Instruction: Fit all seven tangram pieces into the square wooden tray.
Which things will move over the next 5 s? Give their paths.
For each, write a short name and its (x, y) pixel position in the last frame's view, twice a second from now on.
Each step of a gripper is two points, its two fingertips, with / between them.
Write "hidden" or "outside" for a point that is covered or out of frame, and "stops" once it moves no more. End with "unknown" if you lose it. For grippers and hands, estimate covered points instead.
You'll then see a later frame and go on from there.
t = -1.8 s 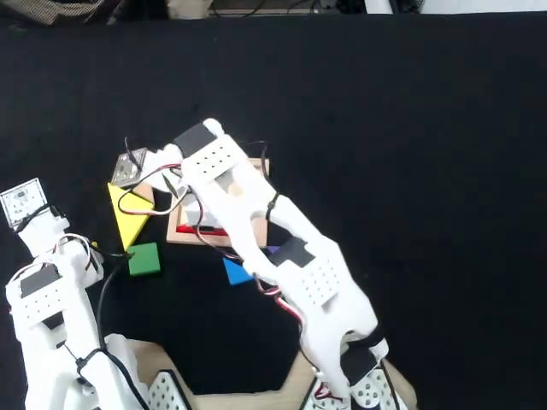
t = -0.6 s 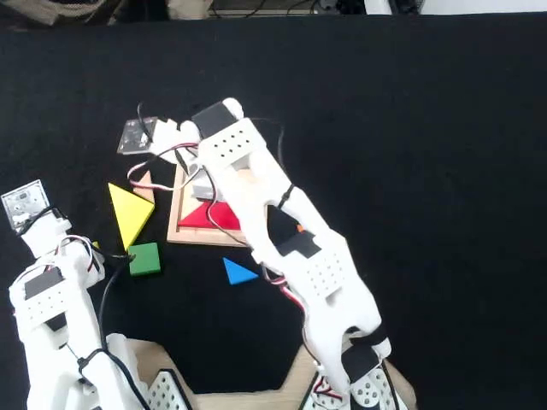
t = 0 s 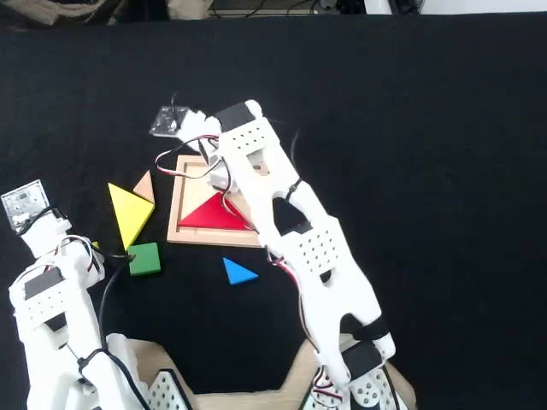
left gripper: (90, 257)/(97, 249) (90, 257)/(97, 249) (90, 257)/(97, 249) (90, 257)/(97, 249) (90, 257)/(97, 249) (90, 257)/(98, 248) (91, 256)/(99, 248) (92, 256)/(101, 248) (92, 255)/(111, 245) (86, 236)/(132, 226) (88, 227)/(141, 224)
right gripper: (234, 195)/(239, 190) (227, 198)/(232, 194) (229, 193)/(234, 189) (232, 188)/(237, 184) (247, 187)/(253, 183) (265, 187)/(271, 184) (263, 179)/(269, 175) (261, 170)/(267, 166) (264, 158)/(271, 153) (328, 178)/(335, 174) (360, 227)/(368, 224)

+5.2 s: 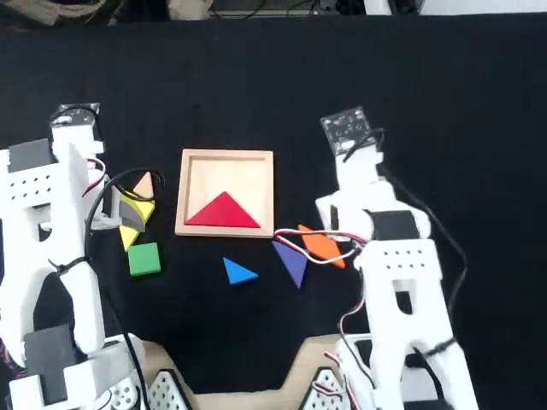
left gripper: (92, 227)/(144, 228) (98, 220)/(138, 220) (104, 212)/(131, 212) (109, 205)/(125, 203) (118, 198)/(145, 193) (133, 196)/(152, 198) (130, 190)/(148, 193) (102, 180)/(134, 180) (96, 203)/(138, 197) (108, 230)/(160, 216) (101, 235)/(149, 212)

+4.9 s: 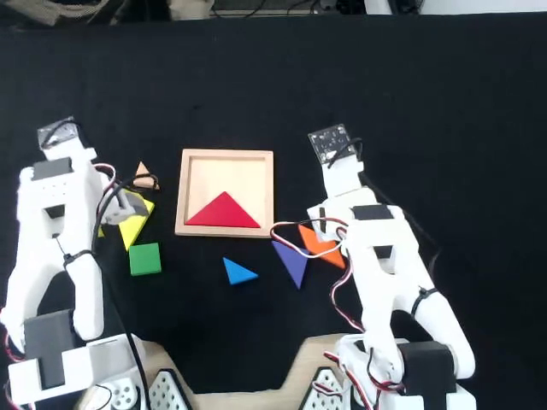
large yellow triangle: (130, 213) (130, 213) (130, 213) (130, 213) (130, 212) (129, 209) (128, 205) (125, 203) (121, 211) (116, 222) (114, 220)
left gripper: (101, 236)/(149, 213) (103, 232)/(150, 210) (106, 233)/(153, 212) (111, 236)/(157, 217) (112, 234)/(157, 215) (108, 223)/(154, 198) (110, 217)/(155, 195) (111, 214)/(155, 194) (106, 215)/(152, 207) (100, 216)/(146, 226) (97, 214)/(141, 223)

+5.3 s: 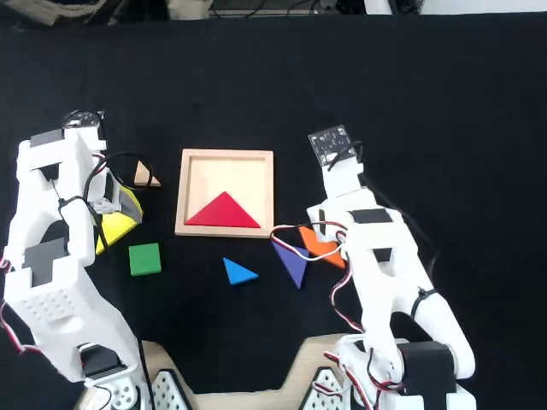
large yellow triangle: (114, 220) (118, 218) (124, 219) (123, 219) (123, 219) (122, 220) (124, 216) (127, 211) stops
left gripper: (97, 214)/(140, 222) (99, 214)/(143, 216) (107, 211)/(154, 223) (107, 208)/(159, 230) (106, 208)/(158, 232) (105, 208)/(157, 233) (105, 208)/(151, 233) (106, 207)/(144, 230) (106, 208)/(150, 227) (106, 209)/(157, 223) (106, 210)/(162, 219)

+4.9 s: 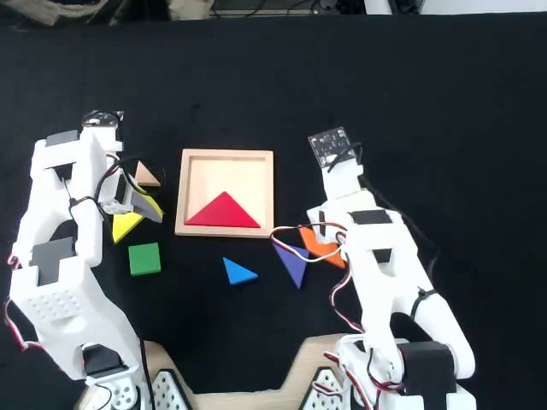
left gripper: (106, 210)/(162, 220) (107, 209)/(163, 215) (107, 209)/(164, 211) (107, 208)/(159, 209) (106, 208)/(154, 211) (106, 207)/(159, 216) (105, 205)/(158, 223) (103, 204)/(156, 224) (96, 219)/(148, 235) stops

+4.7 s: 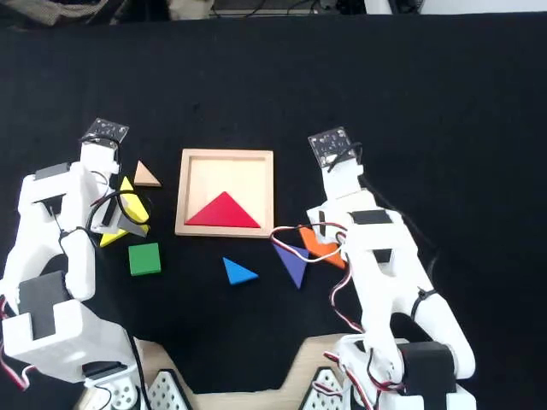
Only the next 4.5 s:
left gripper: (94, 223)/(146, 236) (98, 220)/(151, 235) (102, 217)/(154, 227) (103, 216)/(155, 223) (103, 216)/(156, 223) (103, 216)/(152, 222) (103, 216)/(147, 221) (106, 213)/(148, 220) (104, 210)/(147, 219) (101, 207)/(146, 218)

